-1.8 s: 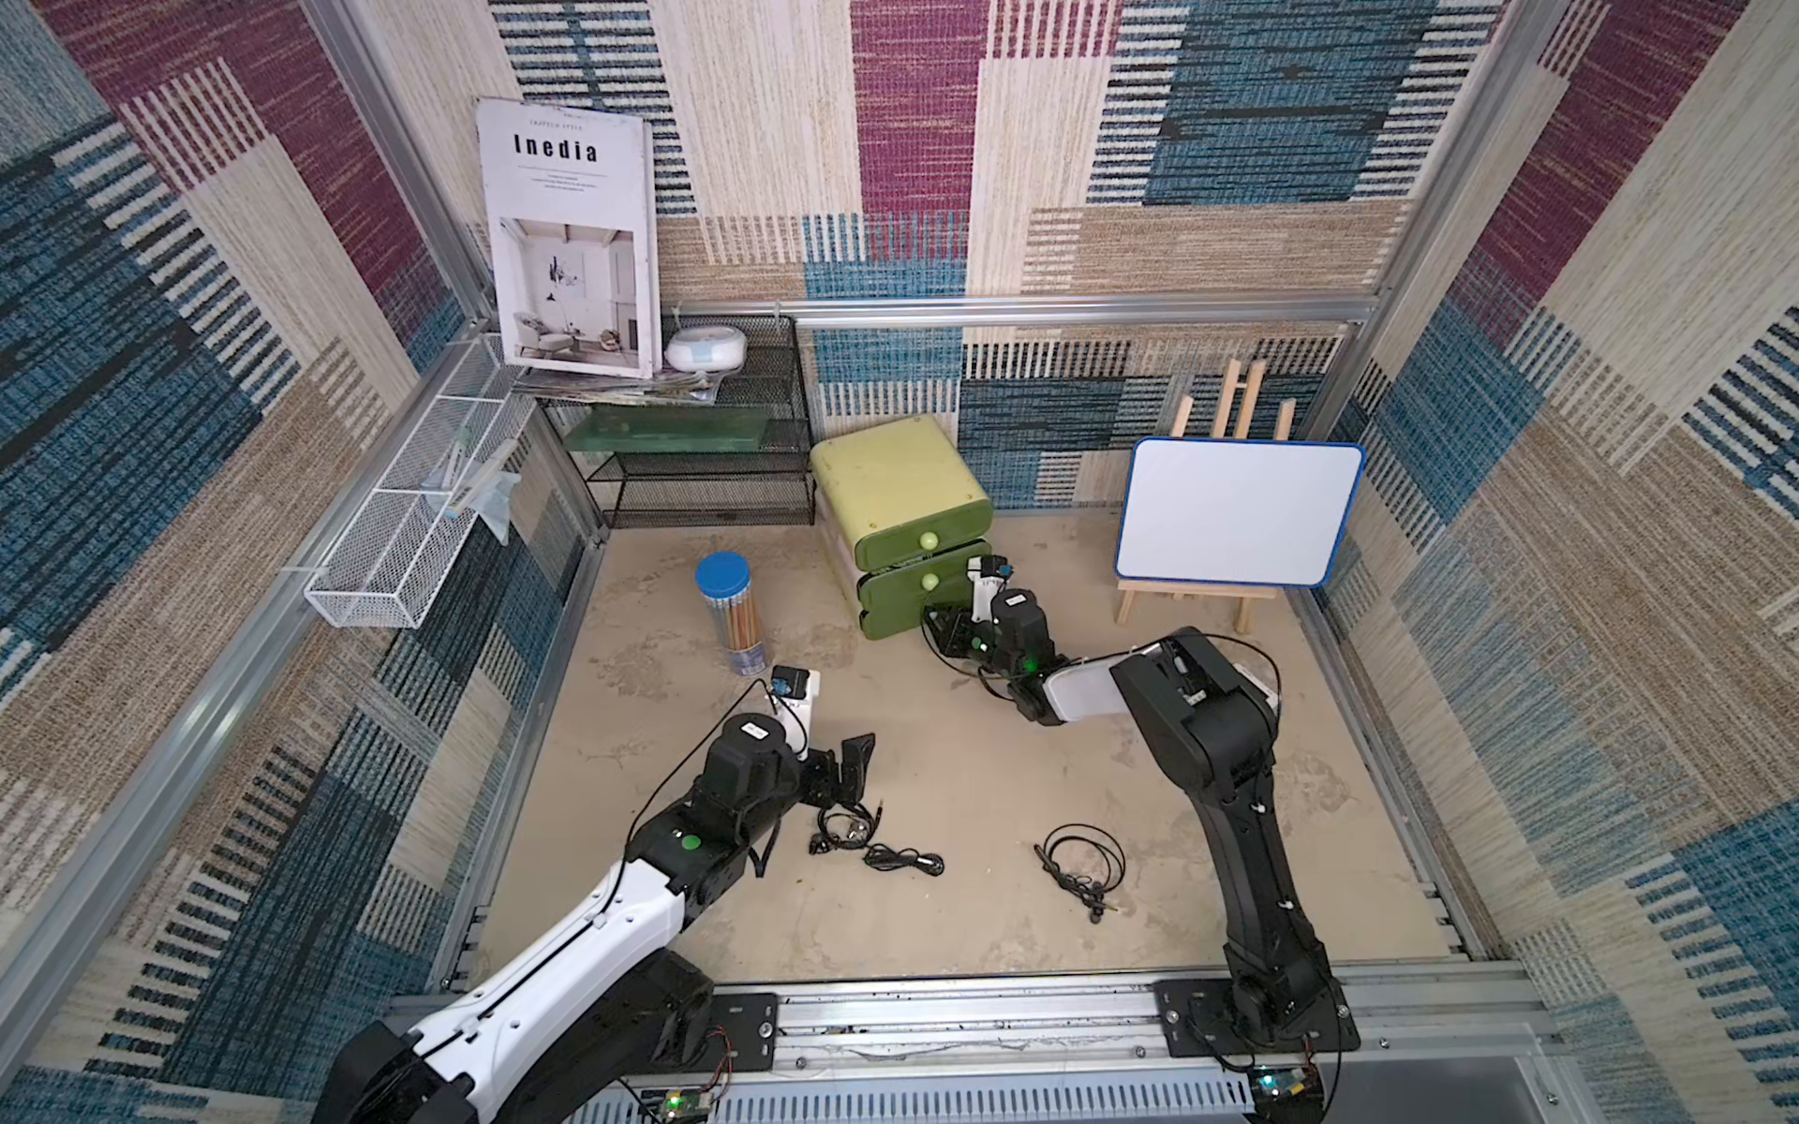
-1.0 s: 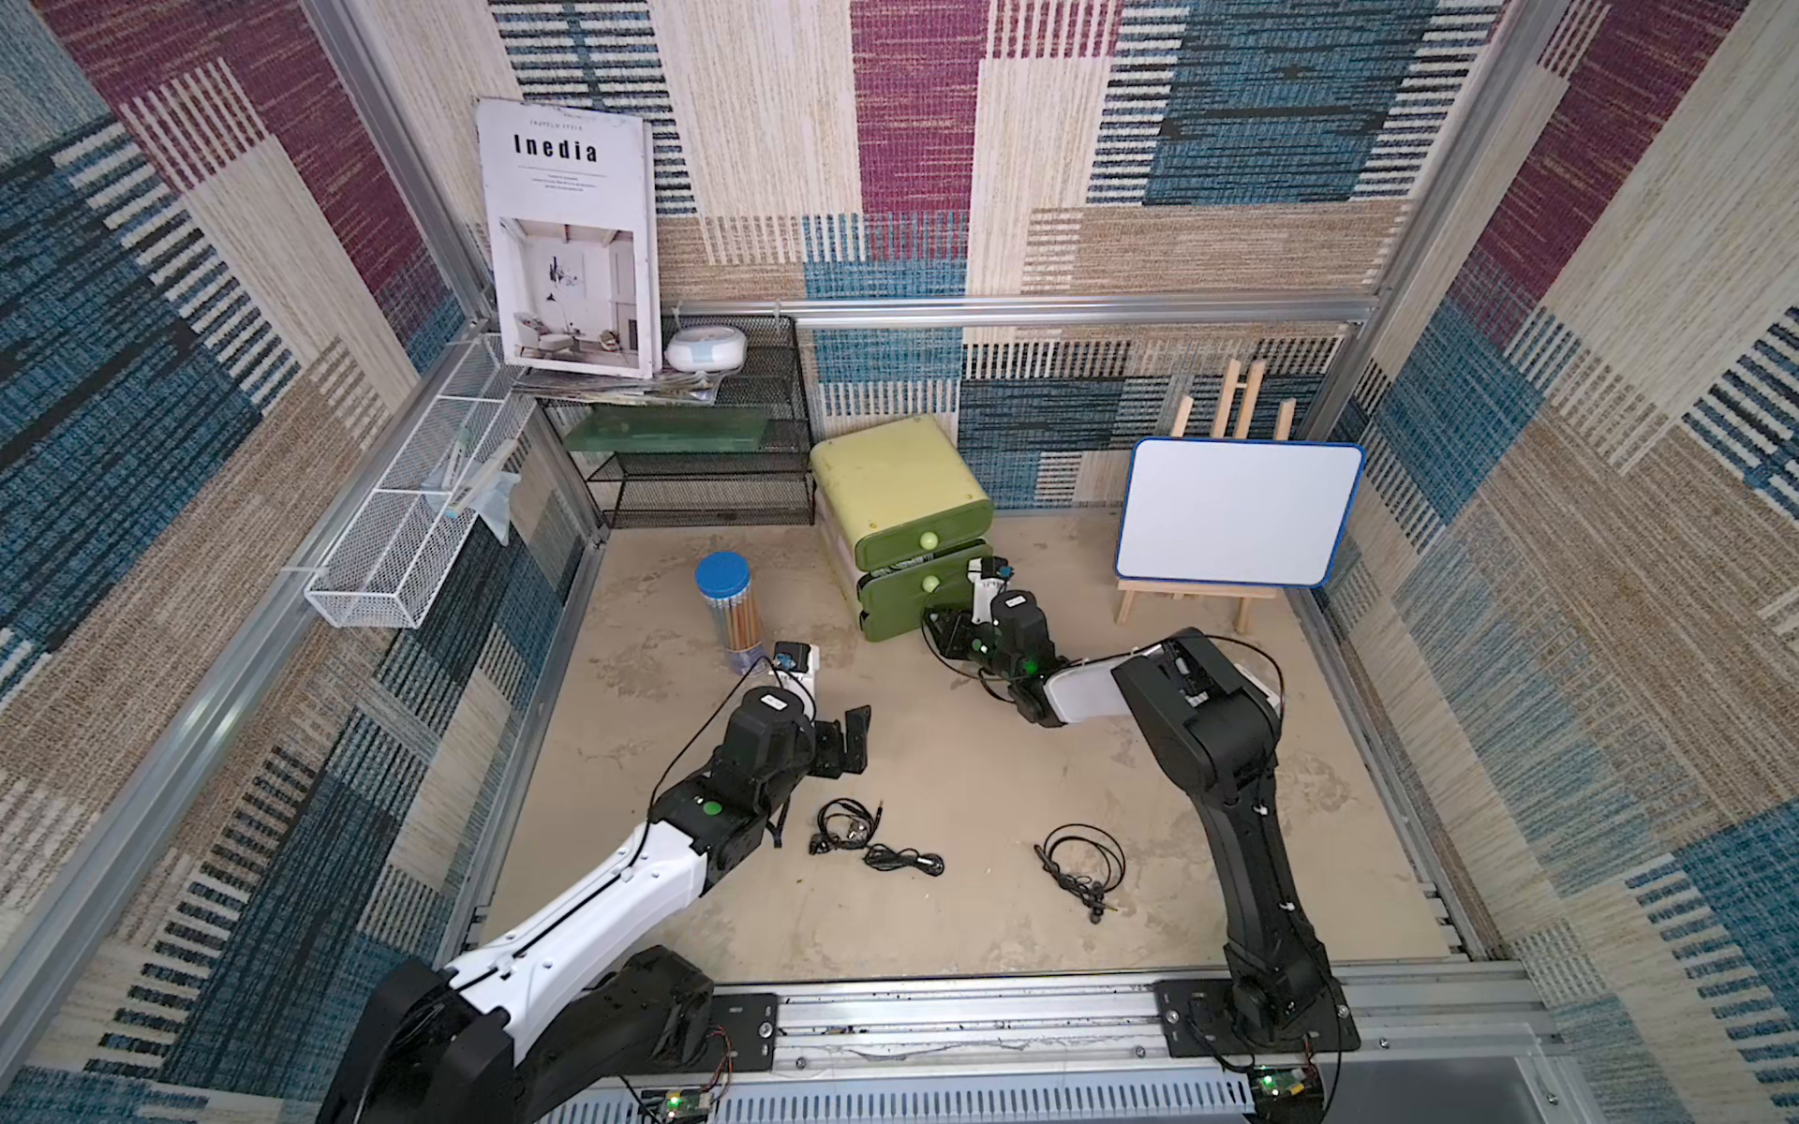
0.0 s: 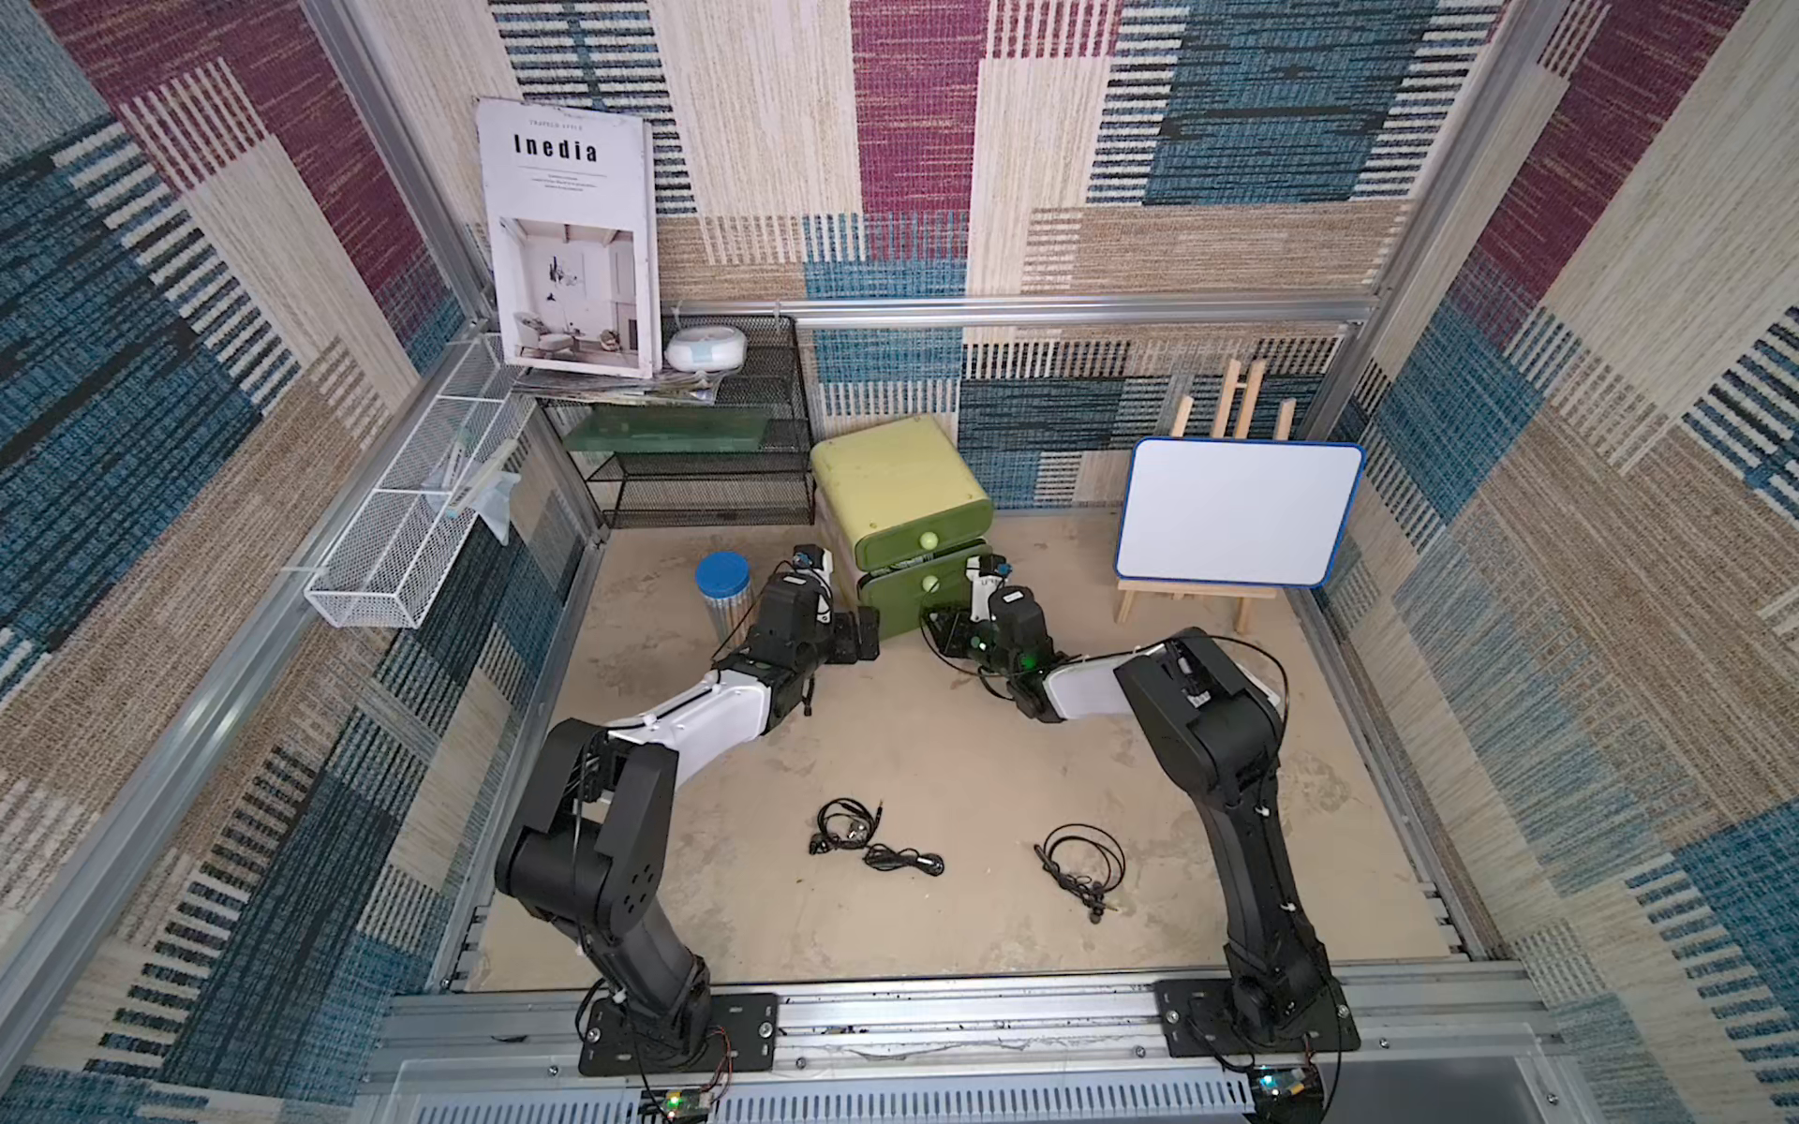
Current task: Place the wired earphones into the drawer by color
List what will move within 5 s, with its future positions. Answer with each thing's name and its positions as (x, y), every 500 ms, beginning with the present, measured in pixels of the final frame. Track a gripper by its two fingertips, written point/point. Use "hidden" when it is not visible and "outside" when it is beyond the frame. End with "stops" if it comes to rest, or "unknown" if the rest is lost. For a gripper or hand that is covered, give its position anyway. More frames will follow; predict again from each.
green drawer with round knob: (916, 599) (916, 599) (918, 602) (921, 608) (925, 614) (931, 622) (934, 627) (937, 633) stops
robot's left gripper: (813, 615)/(877, 615) (813, 596)/(876, 593) (814, 591)/(877, 587) (814, 591)/(877, 587) (815, 594)/(877, 589) (816, 603)/(878, 597) (814, 634)/(876, 628) (788, 696)/(852, 694) (781, 710)/(846, 710) (781, 710)/(846, 711) (803, 713)/(866, 721)
robot's right gripper: (925, 611)/(936, 613) (924, 609)/(935, 611) (927, 614)/(938, 616) (933, 619)/(944, 621) (939, 630)/(951, 632) (944, 642)/(956, 643) (952, 653)/(964, 654) (957, 666)/(968, 666) (964, 675)/(976, 675) (961, 677)/(985, 677) (971, 687)/(1011, 686)

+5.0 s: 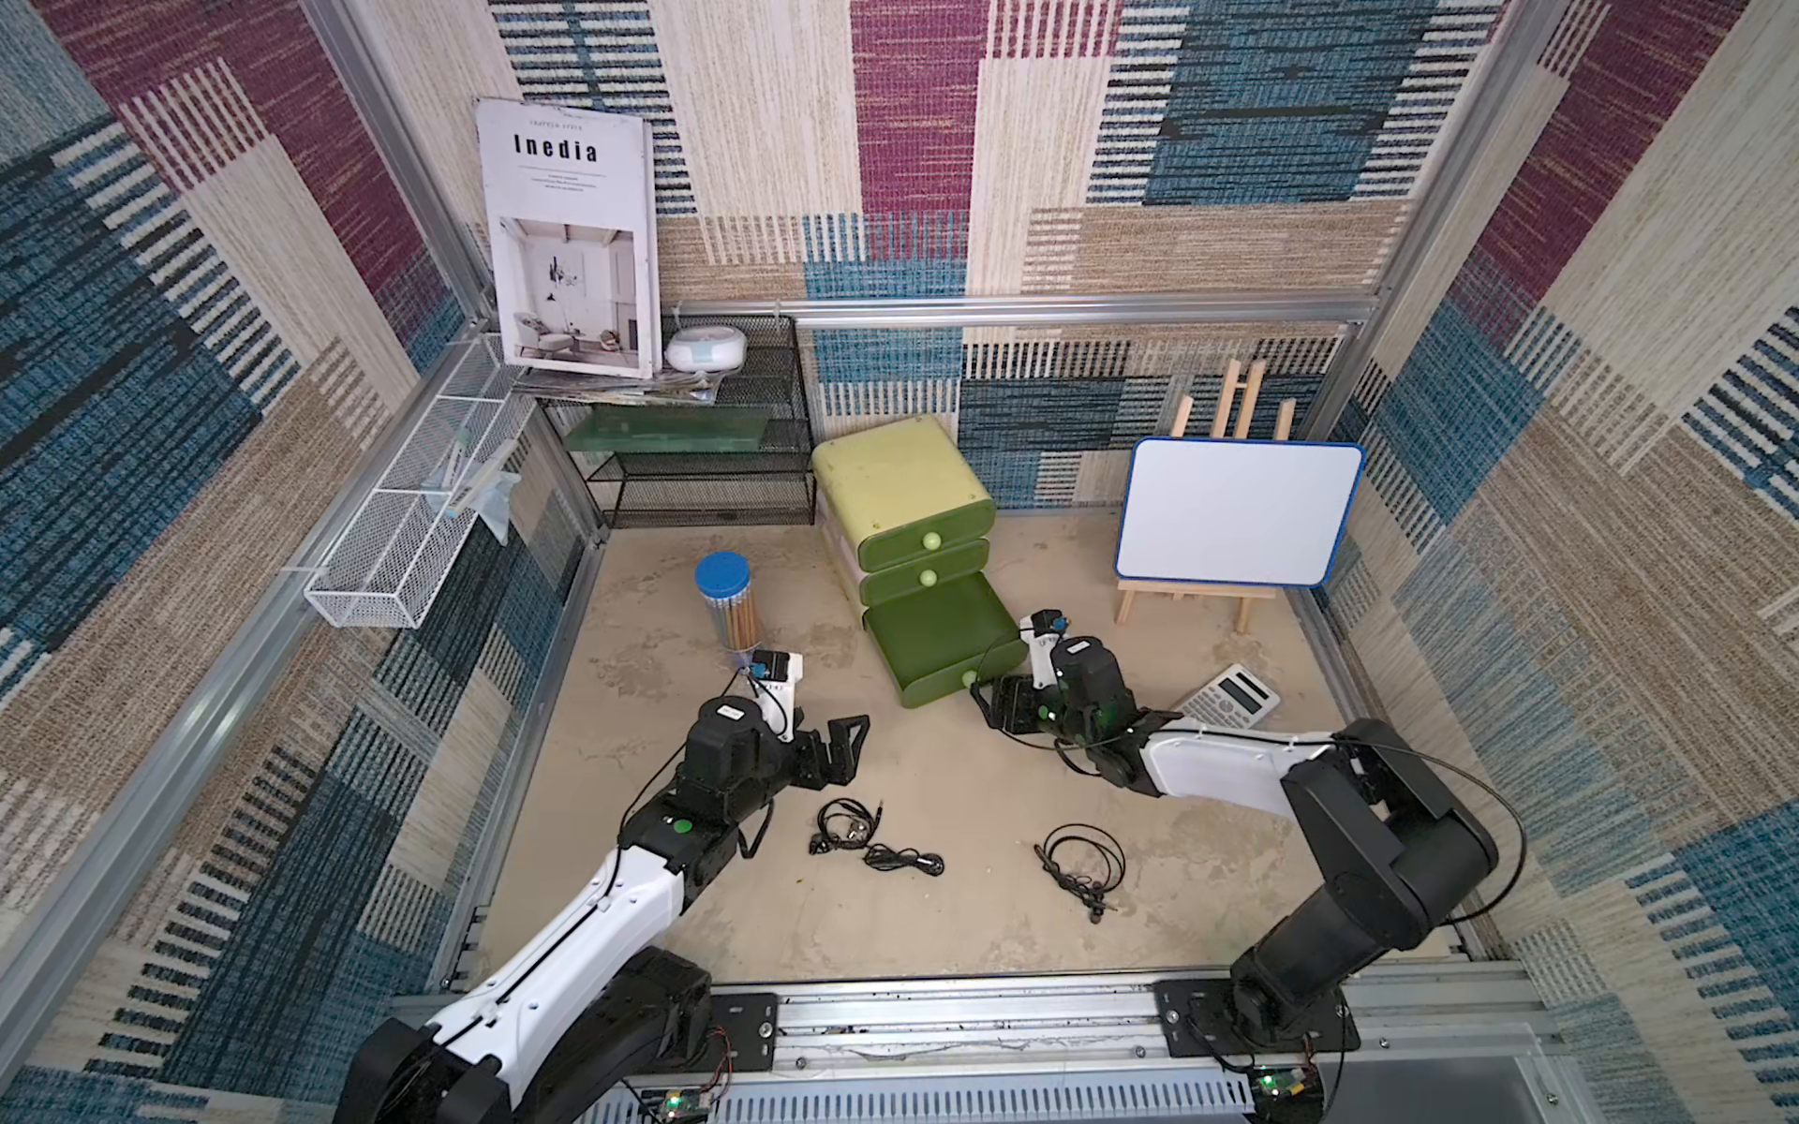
loosely looped black earphones: (1079, 865) (1079, 865) (1079, 865) (1079, 865) (1079, 865) (1085, 874) (1088, 882) (1081, 867) (1058, 822) (1022, 747) (990, 691)
robot's right gripper: (972, 688)/(1013, 687) (1004, 724)/(1061, 720) (1028, 802)/(1078, 799) (1027, 850)/(1074, 847) (1036, 871)/(1082, 867) (1047, 881)/(1072, 878) (1057, 875)/(1063, 874) (1055, 856)/(1058, 856) (1041, 810)/(1044, 809) (1006, 723)/(1008, 722) (968, 634)/(971, 633)

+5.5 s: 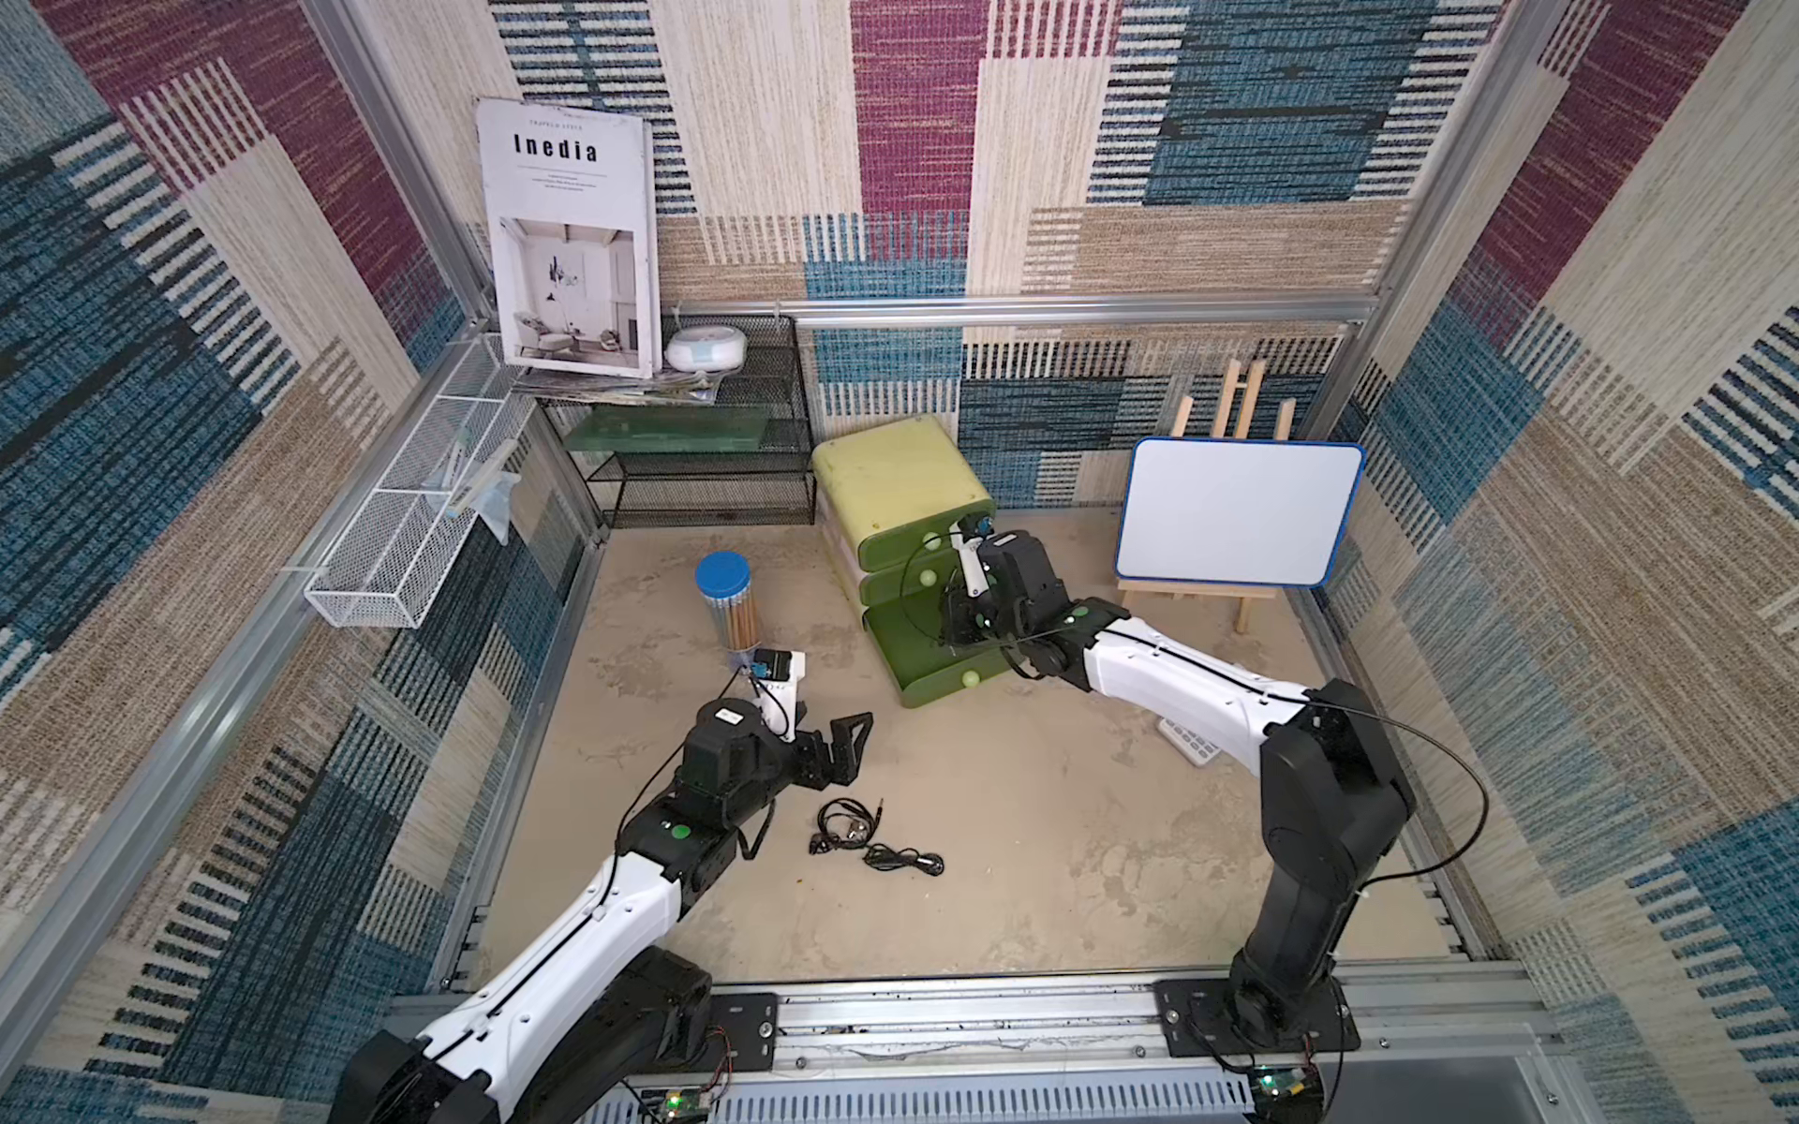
robot's left gripper: (806, 707)/(871, 719) (806, 708)/(871, 719) (818, 716)/(881, 731) (861, 761)/(924, 790) (901, 814)/(965, 857) (899, 830)/(964, 876) (897, 843)/(960, 889) (895, 862)/(953, 905) (888, 887)/(940, 925) (870, 890)/(921, 927) (862, 889)/(911, 928)
robot's right gripper: (944, 599)/(947, 599) (934, 601)/(937, 600) (932, 608)/(940, 607) (958, 608)/(985, 605) (1024, 645)/(1085, 637) (1052, 671)/(1119, 657) stops

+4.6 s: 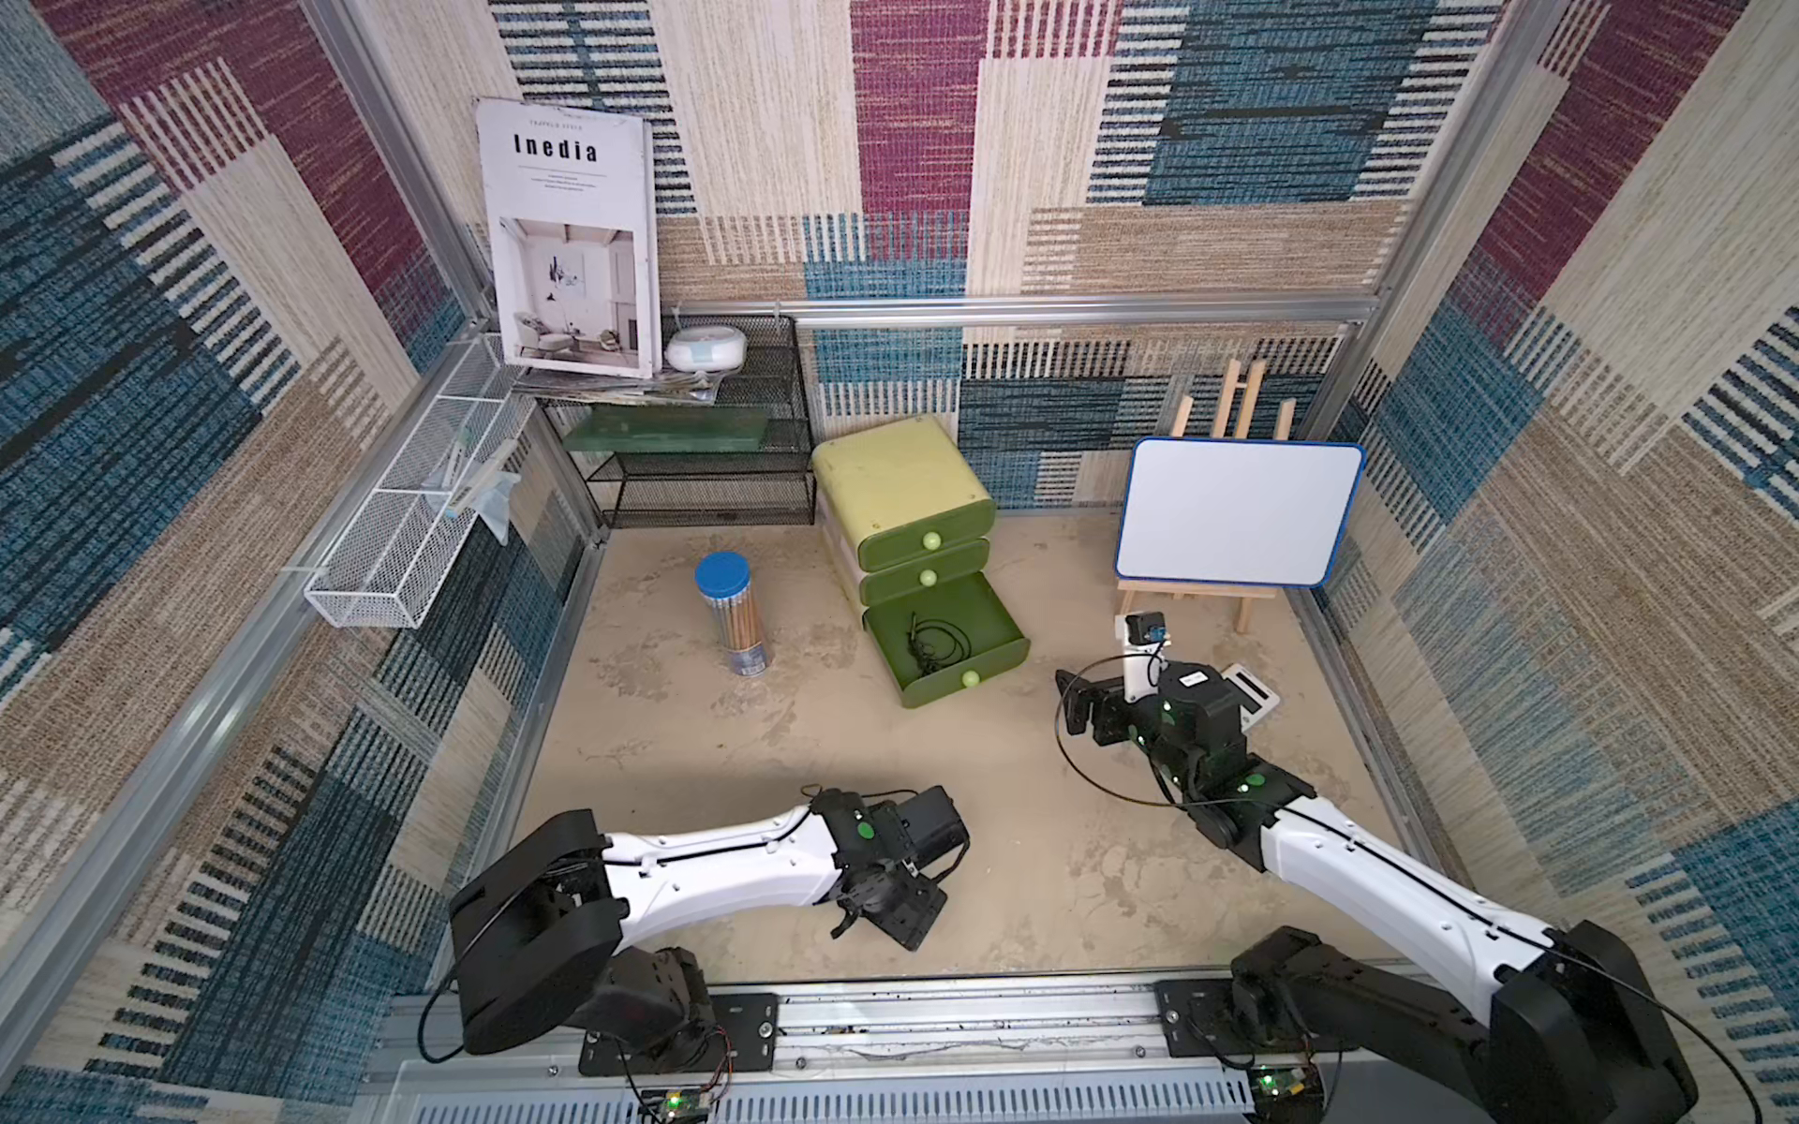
narrow bundle of black earphones: hidden hidden hidden (883, 896) (883, 902) (883, 888) (865, 850) (863, 832) (864, 823) (857, 815) hidden
robot's left gripper: (873, 887)/(923, 924) (857, 890)/(905, 928) (855, 892)/(898, 929) (894, 878)/(927, 908) (893, 894)/(909, 909) (903, 864)/(909, 869) (897, 799)/(904, 802) (910, 771)/(917, 774) (901, 761)/(908, 762) (862, 744)/(870, 745) (870, 739)/(878, 740)

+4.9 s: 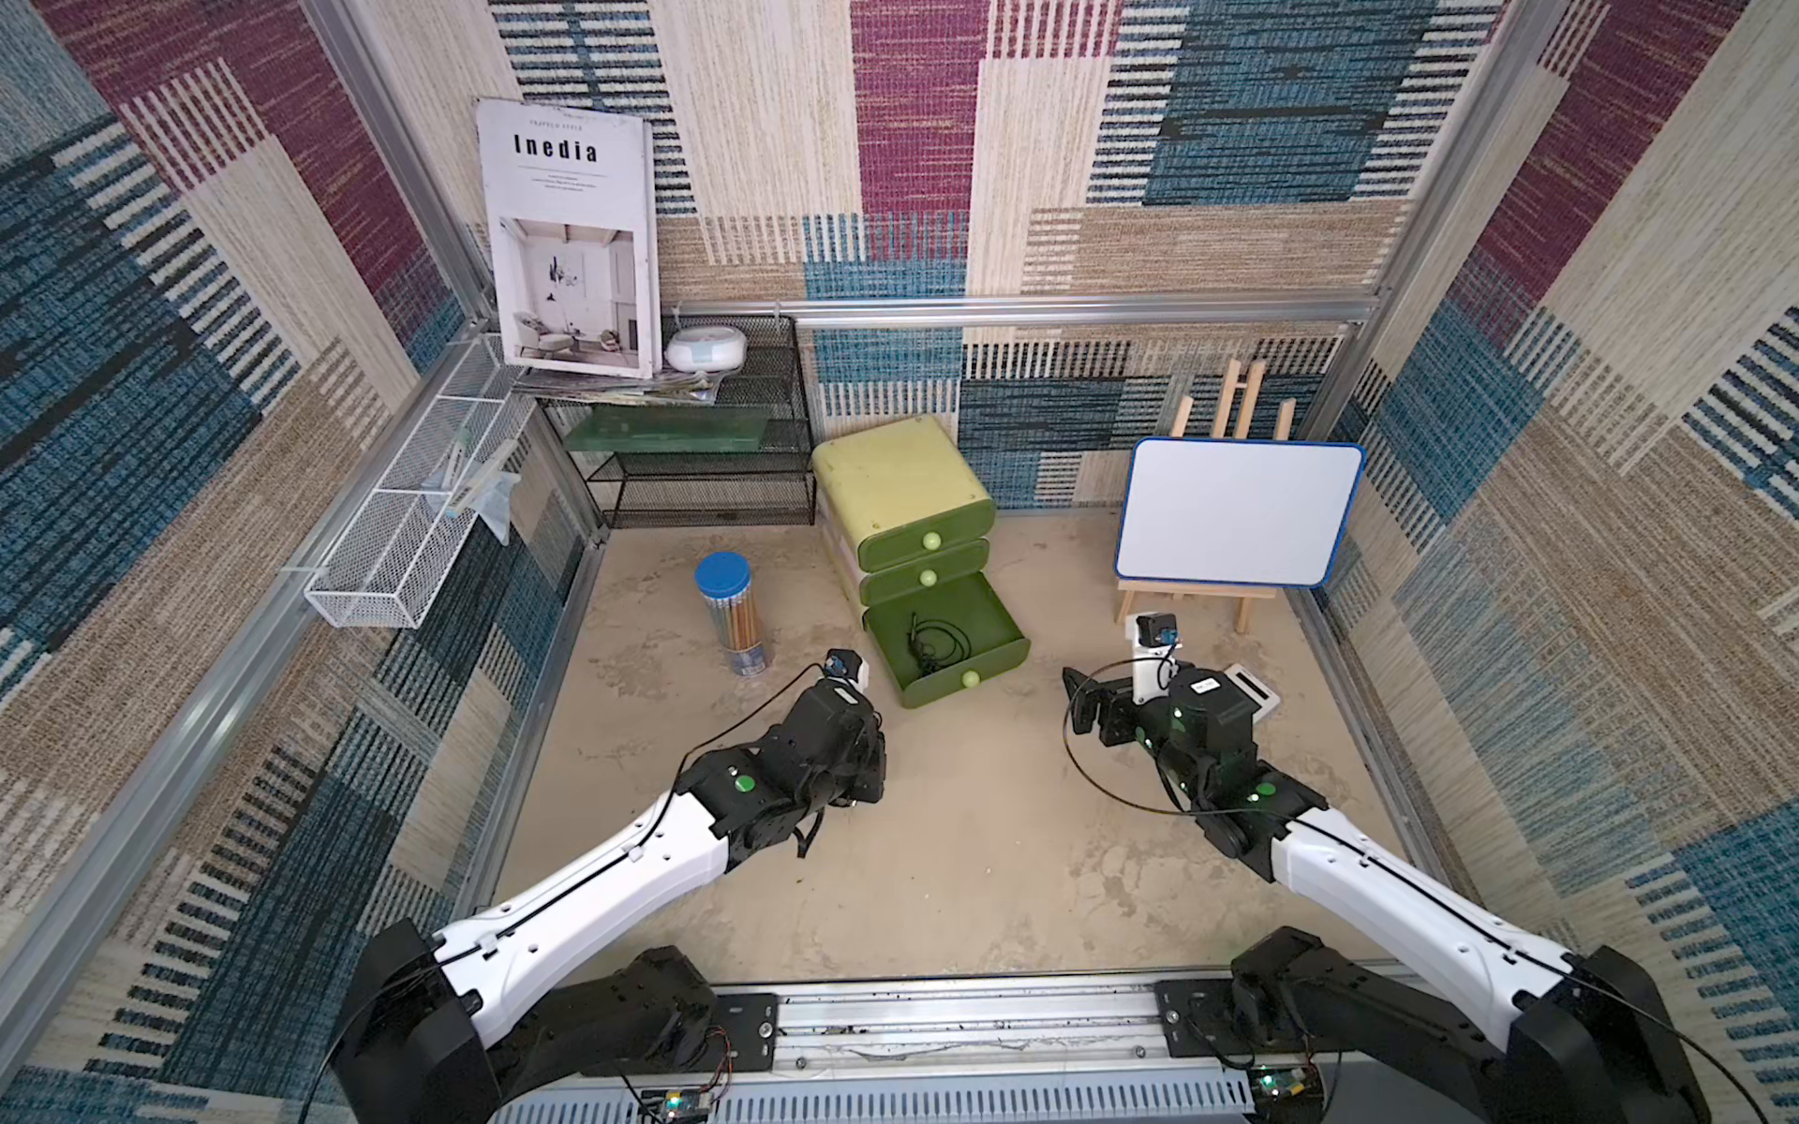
narrow bundle of black earphones: hidden (888, 731) (930, 666) (939, 655) stops
robot's left gripper: (867, 743)/(874, 745) (904, 686)/(911, 688) (948, 621)/(954, 625) (955, 609)/(961, 613) (957, 622)/(962, 627) (936, 607)/(972, 632) (869, 664)/(927, 687) (816, 751)/(880, 766) (829, 778)/(882, 789) (850, 776)/(885, 784) (854, 782)/(878, 788)
robot's right gripper: (1066, 671)/(1136, 658) (1066, 668)/(1136, 656) (1075, 666)/(1145, 655) (1081, 663)/(1153, 653) (1083, 663)/(1155, 653) (1081, 666)/(1153, 656) (1058, 674)/(1125, 661) (1037, 690)/(1099, 669) stops

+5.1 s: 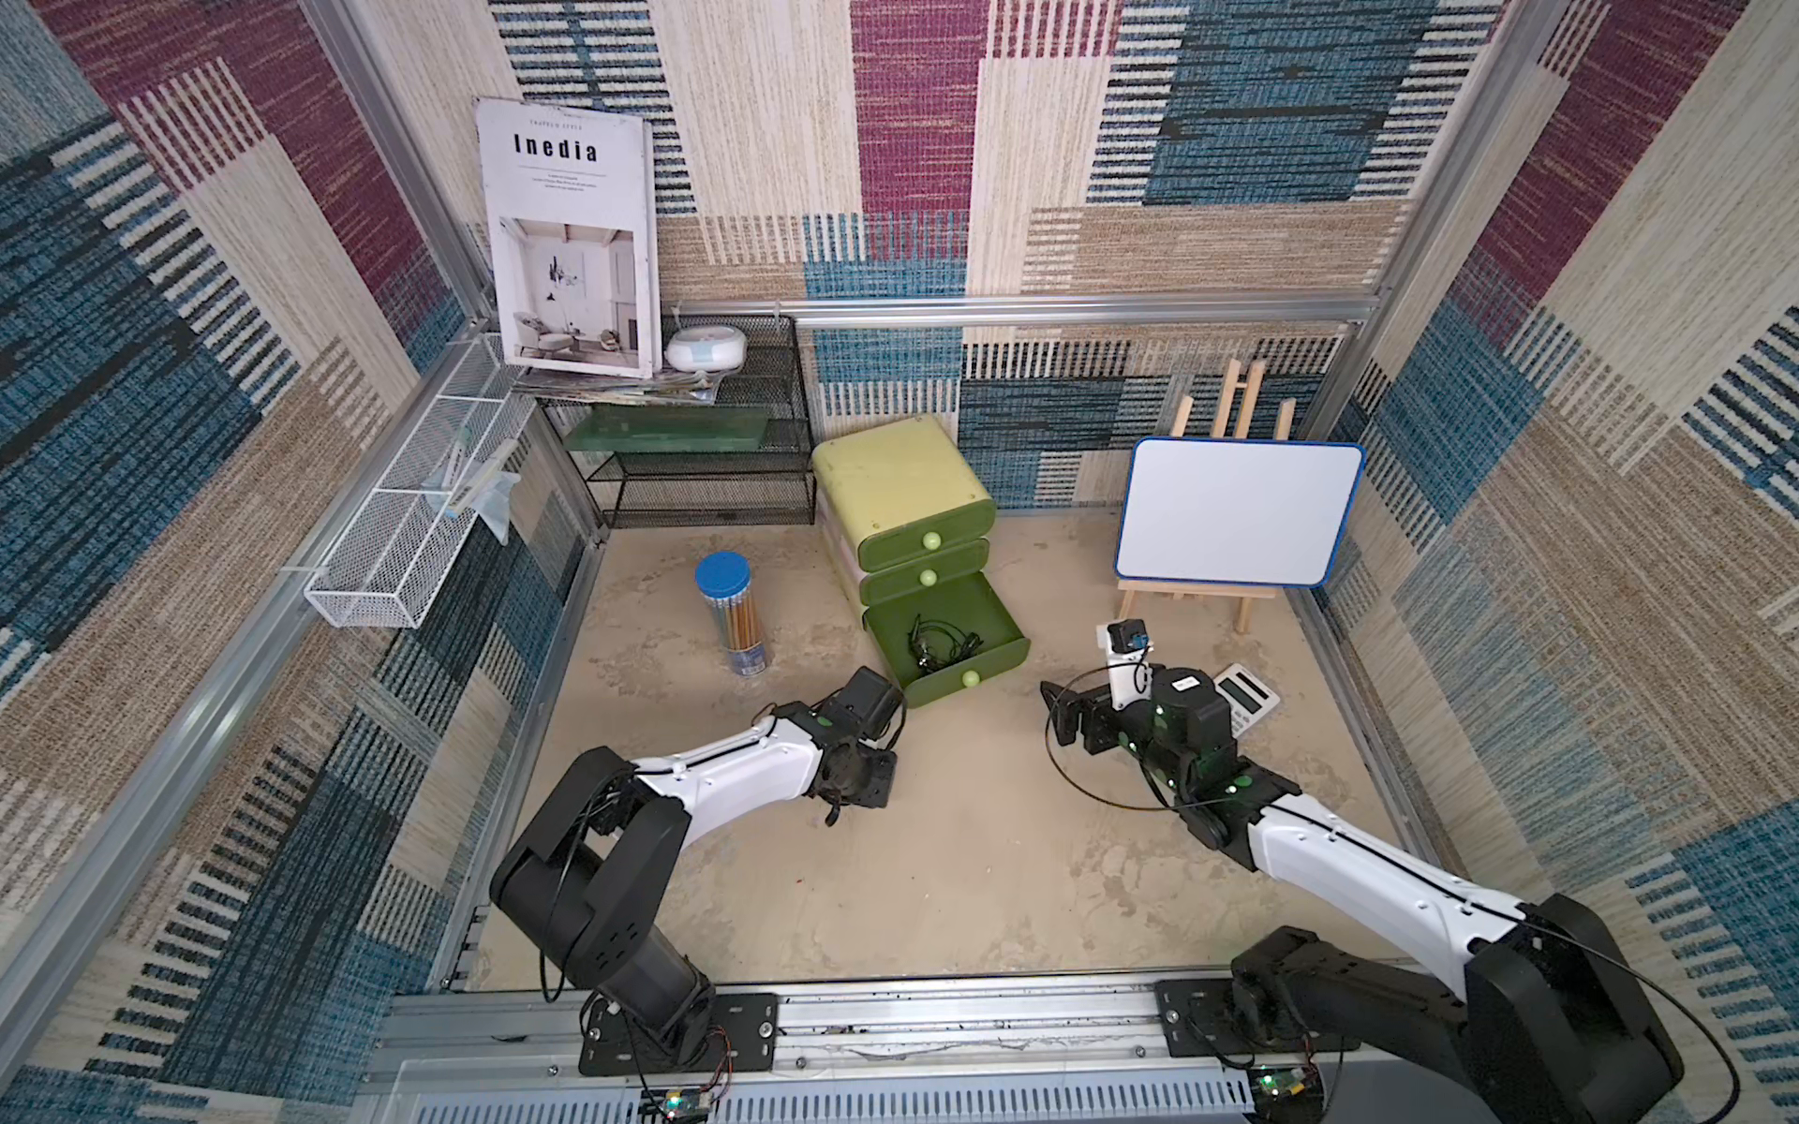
robot's left gripper: (856, 783)/(876, 787) (864, 783)/(871, 784) (867, 773)/(873, 774) (891, 717)/(897, 719) (928, 651)/(934, 652) (948, 629)/(954, 630) (954, 626)/(960, 627) (952, 634)/(958, 635) (942, 624)/(969, 628) (877, 658)/(945, 667) (808, 724)/(881, 736)
robot's right gripper: (1043, 685)/(1107, 665) (1044, 685)/(1108, 665) (1044, 684)/(1108, 664) (1046, 684)/(1110, 665) (1052, 685)/(1117, 666) (1057, 682)/(1123, 663) (1057, 681)/(1124, 662) (1058, 681)/(1125, 663) (1058, 683)/(1125, 666) (1035, 682)/(1096, 665) (995, 679)/(1049, 671)

